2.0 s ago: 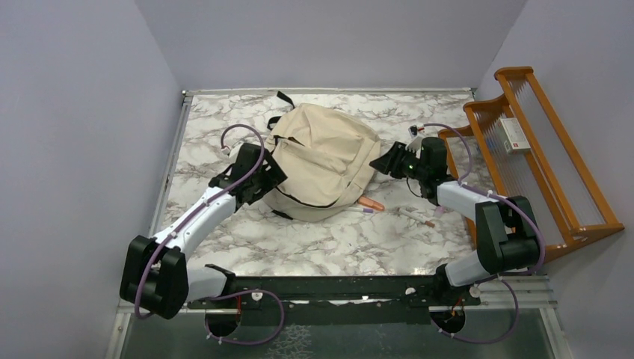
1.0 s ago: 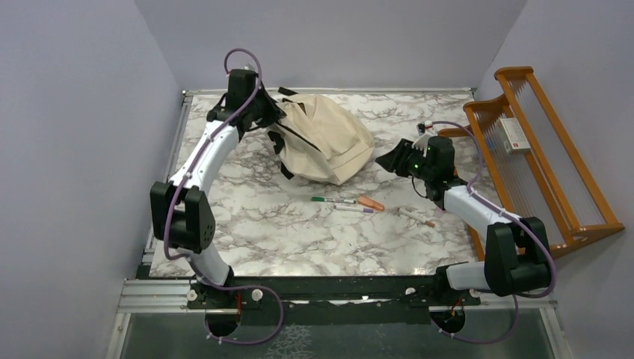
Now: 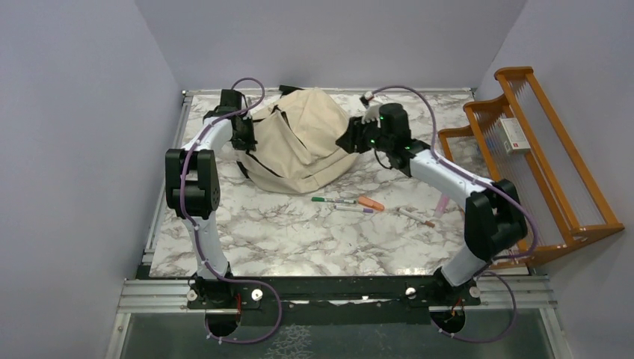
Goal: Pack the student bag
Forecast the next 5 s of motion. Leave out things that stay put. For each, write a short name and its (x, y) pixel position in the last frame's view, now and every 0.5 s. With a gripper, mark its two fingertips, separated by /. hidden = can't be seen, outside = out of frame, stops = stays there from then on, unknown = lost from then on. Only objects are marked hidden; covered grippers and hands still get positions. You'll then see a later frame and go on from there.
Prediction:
beige backpack: (299, 142) (299, 142) (299, 142) (299, 142) (302, 143) (306, 146) (311, 147) stops
robot's left gripper: (255, 149)/(255, 149) (253, 150)/(253, 150) (253, 150)/(253, 150) (253, 150)/(253, 150) (255, 150)/(255, 150) (267, 151)/(267, 151) (258, 136)/(274, 135) (297, 170)/(311, 181) (323, 180)/(324, 197) (334, 193)/(333, 204) (336, 200)/(334, 210)
robot's right gripper: (338, 141)/(346, 139) (309, 138)/(318, 131) (300, 148)/(309, 137) (301, 146)/(309, 137) (314, 137)/(314, 137) (326, 130)/(326, 130) (331, 127)/(331, 127) (331, 128)/(331, 128) (330, 135)/(330, 135) stops

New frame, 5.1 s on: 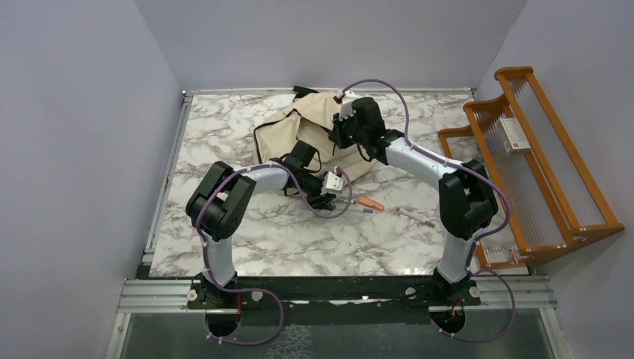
green-capped marker: (334, 200) (334, 200) (334, 200) (334, 200) (332, 199) (328, 195) hidden (313, 160) (318, 156) hidden hidden
robot's left gripper: (337, 199)/(334, 209) (337, 198)/(336, 207) (337, 199)/(336, 207) (333, 199)/(333, 205) (333, 203)/(333, 203) (328, 199)/(328, 199) (315, 179)/(315, 179) (315, 161)/(315, 161) (320, 153)/(320, 153) (326, 138)/(326, 138) (328, 135)/(335, 128)

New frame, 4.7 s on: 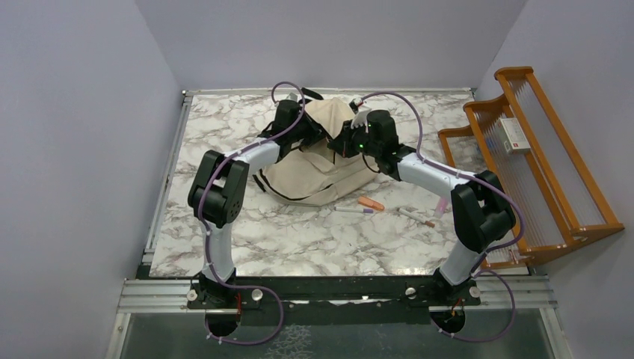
robot's left gripper: (328, 132)/(328, 132) (325, 137)/(334, 130) (305, 131)/(316, 126) (311, 164)/(319, 165) (337, 193)/(340, 207) (347, 199)/(346, 212) (351, 203)/(351, 216) (350, 204)/(350, 216) (351, 205)/(352, 215) (352, 213)/(352, 213) (339, 213)/(339, 213)

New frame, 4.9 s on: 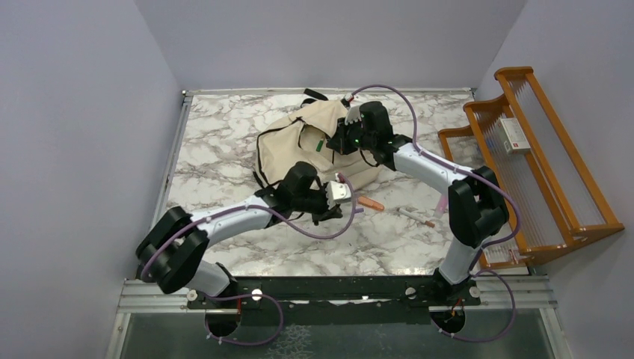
purple-capped marker: (345, 211) (319, 178) (313, 162) (324, 146) hidden hidden hidden hidden hidden hidden hidden
robot's left gripper: (343, 216)/(343, 216) (318, 180)/(318, 180) (315, 161)/(315, 161) (322, 149)/(322, 149) (328, 144)/(328, 144) (325, 140)/(332, 138) (312, 141)/(320, 140) (320, 173)/(329, 177) (358, 198)/(359, 211) (376, 193)/(373, 210) (377, 193)/(374, 208)

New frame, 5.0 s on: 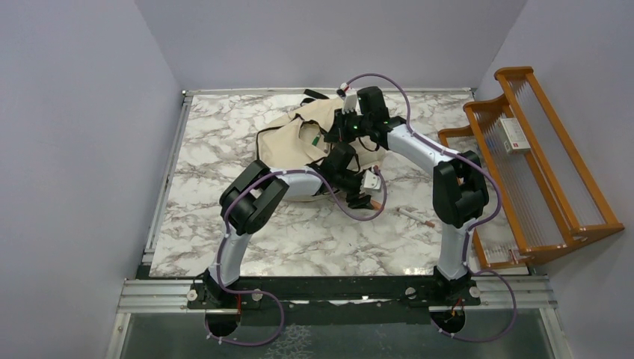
orange highlighter: (371, 203) (371, 203) (371, 203) (365, 209) (337, 190) (316, 159) (314, 149) (318, 145) (320, 141) stops
robot's left gripper: (377, 193)/(374, 208) (372, 195)/(369, 210) (373, 200)/(371, 209) (368, 209)/(367, 213) (345, 199)/(346, 204) (310, 155)/(314, 157) (309, 156)/(313, 157) (320, 139)/(324, 139) (320, 131)/(324, 131) (319, 131)/(326, 132) (313, 135)/(323, 136)

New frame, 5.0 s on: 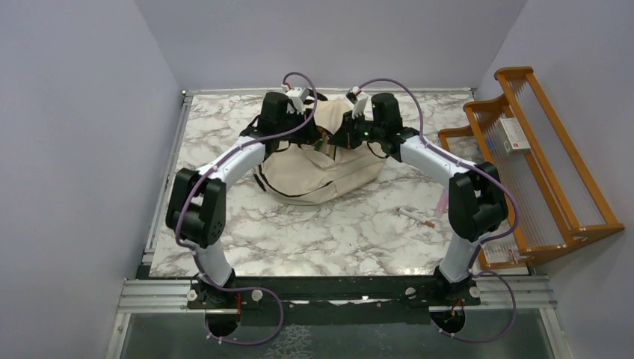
white pen with brown cap: (416, 217) (416, 217) (416, 217) (416, 217) (416, 217) (416, 217) (410, 219) (390, 219) (342, 204) (318, 182) (313, 164)
robot's left gripper: (310, 134)/(321, 135) (330, 164)/(336, 176) (373, 212)/(370, 227) (403, 205)/(398, 219) (415, 203)/(411, 216) (413, 211)/(411, 221) (411, 219)/(411, 219) (390, 227)/(390, 227) (359, 213)/(359, 213) (314, 182)/(314, 182) (311, 166)/(311, 166)

